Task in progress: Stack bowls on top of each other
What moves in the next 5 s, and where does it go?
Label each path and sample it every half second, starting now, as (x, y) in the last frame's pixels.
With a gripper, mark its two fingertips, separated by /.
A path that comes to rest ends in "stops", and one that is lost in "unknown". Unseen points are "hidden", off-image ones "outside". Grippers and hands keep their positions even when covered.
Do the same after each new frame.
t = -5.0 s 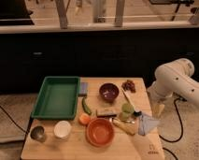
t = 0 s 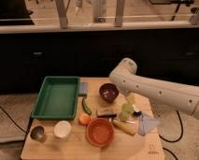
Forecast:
robot's right gripper: (131, 105)/(118, 89) (129, 104)/(116, 88) (129, 103)/(116, 88) (127, 103)/(115, 87) (126, 103)/(114, 87) (126, 103)/(114, 87) (126, 103)/(114, 87) (125, 103)/(114, 87) (124, 103)/(113, 87) (124, 101)/(112, 86) (123, 100)/(109, 87)

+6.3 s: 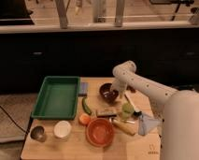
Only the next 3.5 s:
robot's right gripper: (119, 99)/(110, 93) (116, 96)/(114, 95) (116, 95)/(115, 95) (117, 92)/(116, 92) (119, 90)/(118, 90) (120, 92)/(119, 92) (120, 95)/(119, 95) (120, 98)/(118, 98)

